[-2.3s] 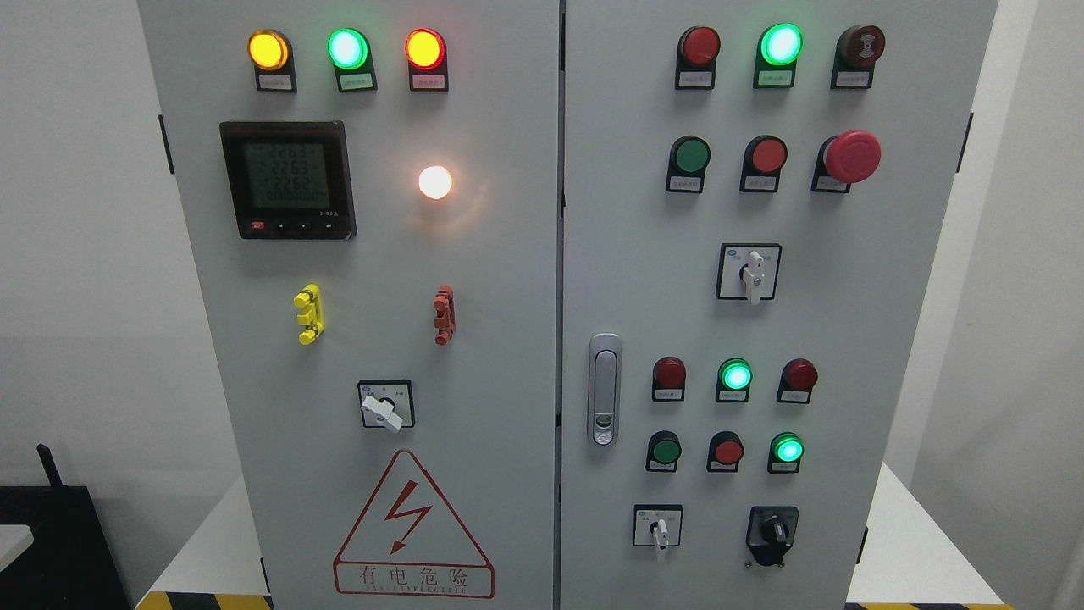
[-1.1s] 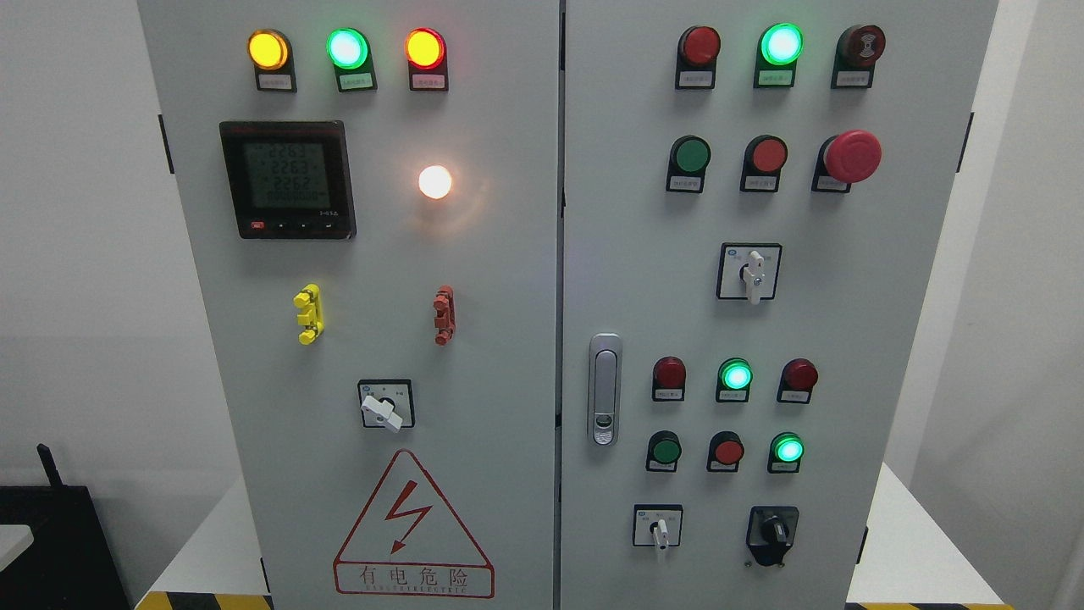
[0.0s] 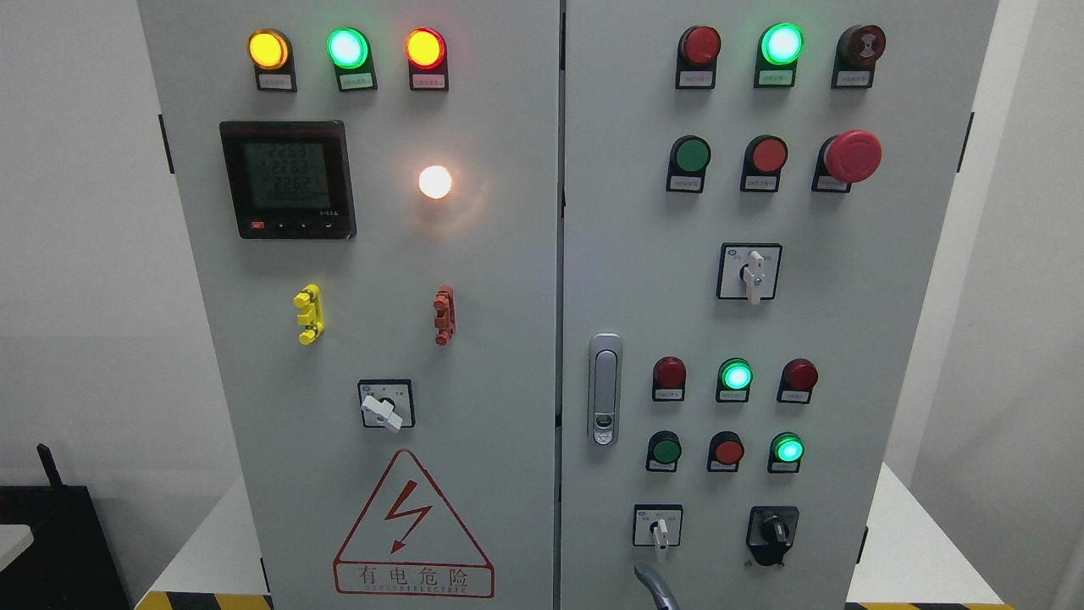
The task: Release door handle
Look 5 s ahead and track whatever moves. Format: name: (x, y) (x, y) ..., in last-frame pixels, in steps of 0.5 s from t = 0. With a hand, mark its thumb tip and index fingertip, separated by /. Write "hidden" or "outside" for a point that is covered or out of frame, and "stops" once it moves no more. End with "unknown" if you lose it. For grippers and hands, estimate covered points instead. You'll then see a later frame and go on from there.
gray five-fingered robot hand: (596, 608)/(639, 568) (570, 605)/(608, 516) (560, 584)/(595, 477) (563, 555)/(596, 452) (569, 543)/(601, 443) (572, 535)/(604, 437) stops

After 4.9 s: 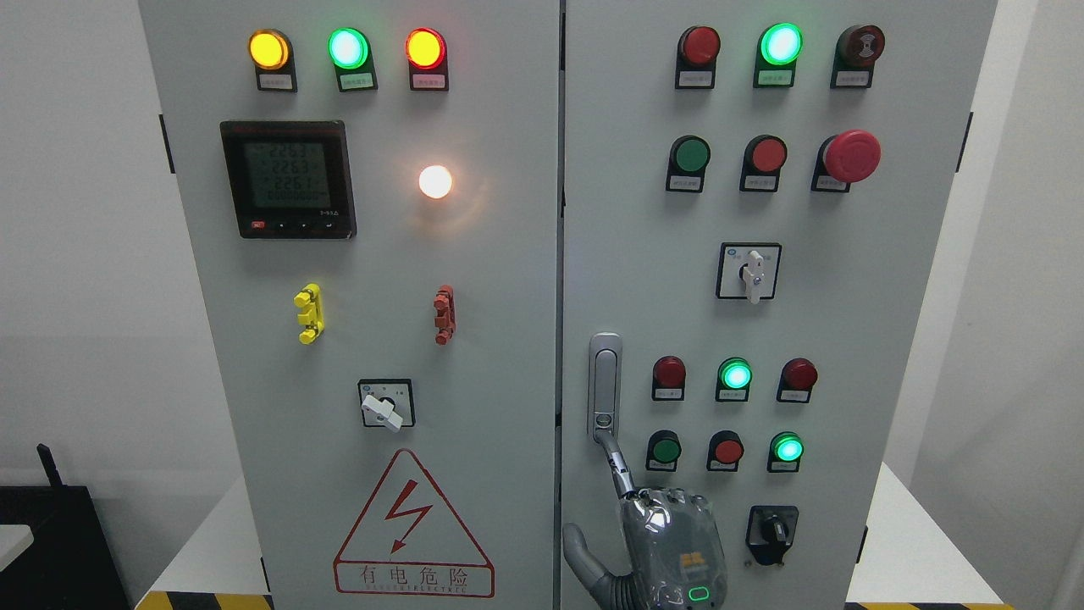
gray five-fingered robot hand: (571, 527)/(600, 434) (570, 530)/(600, 434) (569, 533)/(600, 434) (569, 533)/(600, 434) (570, 531)/(600, 434) (571, 529)/(601, 434) (573, 533)/(603, 442) (576, 541)/(604, 458) (579, 540)/(611, 475) (584, 524)/(626, 493) (586, 494)/(630, 478)

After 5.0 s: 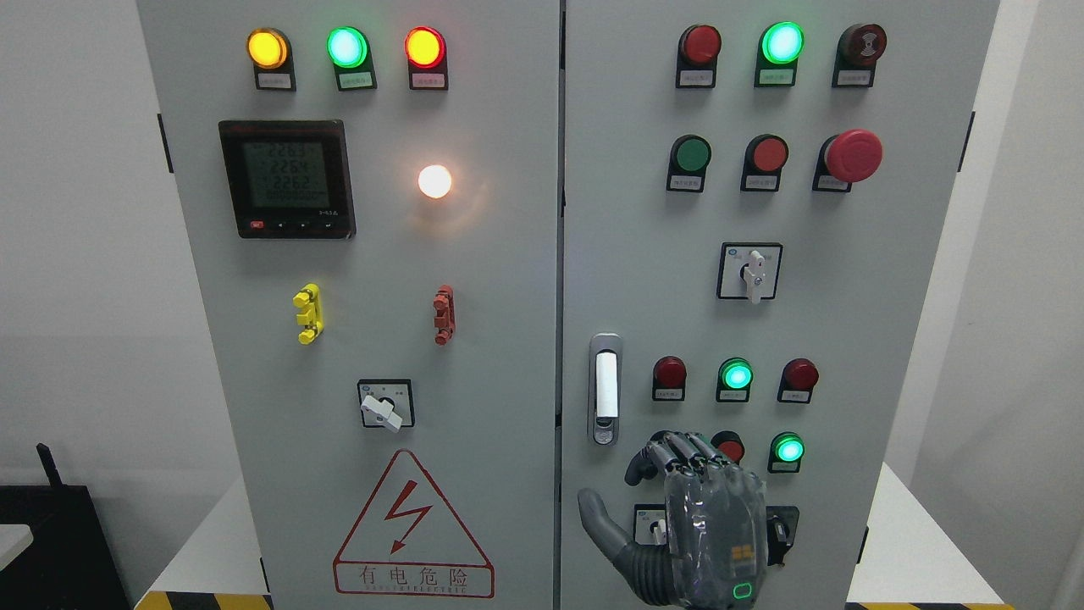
gray five-fingered robot hand: (586, 493)/(630, 478) (579, 479)/(626, 473) (572, 464)/(622, 469) (569, 455)/(620, 466) (572, 454)/(622, 468) (574, 432)/(625, 448) (577, 421)/(626, 437) (582, 416)/(629, 435) (585, 413)/(631, 436) stops

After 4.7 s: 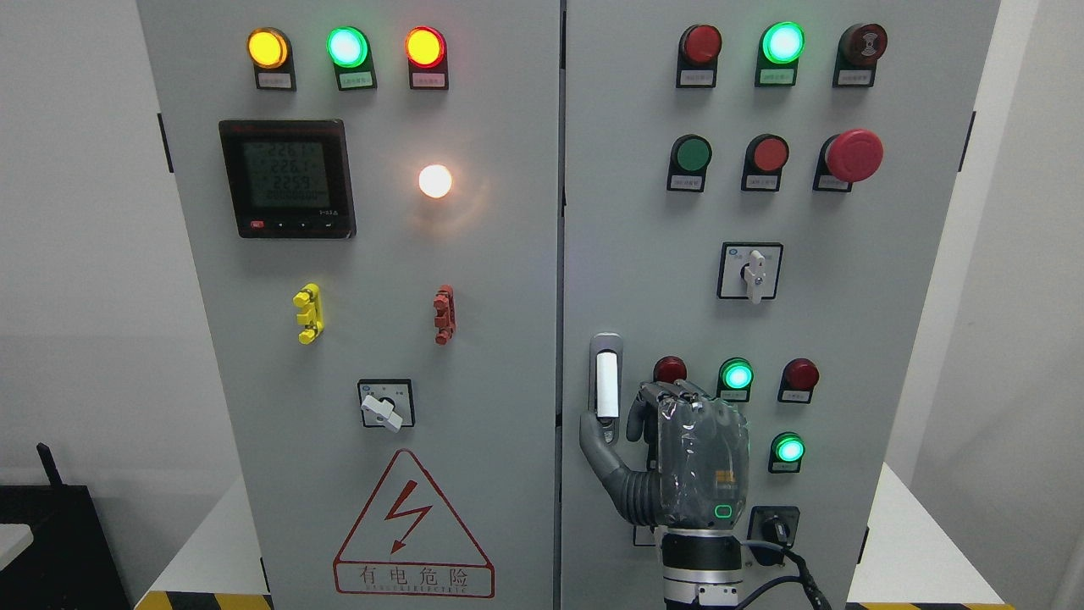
silver door handle lever: (606, 385) (609, 385) (612, 385) (615, 385) (618, 383) (620, 381) (623, 379) (625, 377) stops
gray five-fingered robot hand: (588, 413)/(633, 437) (594, 413)/(637, 437) (600, 413)/(643, 439) (605, 413)/(651, 441) (614, 411)/(658, 440) (622, 408)/(666, 437) (632, 405)/(675, 435) (636, 401)/(679, 432) (641, 398)/(683, 428) (644, 395)/(686, 424) (646, 391)/(688, 420)

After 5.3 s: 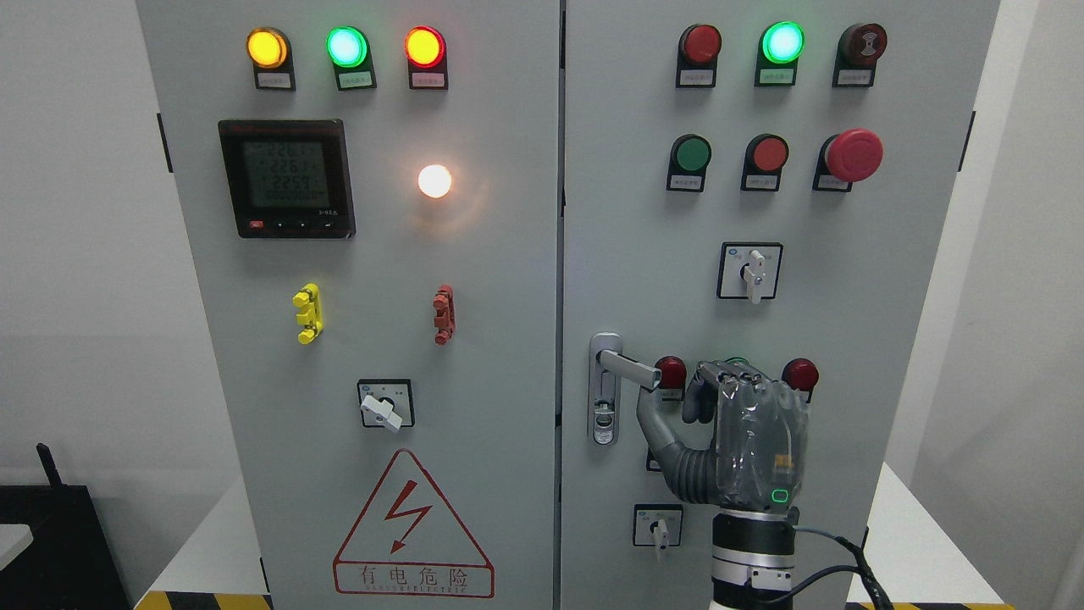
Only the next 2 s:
gray five-fingered robot hand: (647, 390)/(689, 419) (646, 390)/(688, 421) (660, 426)/(703, 452) (723, 464)/(755, 439) (787, 478)/(825, 392)

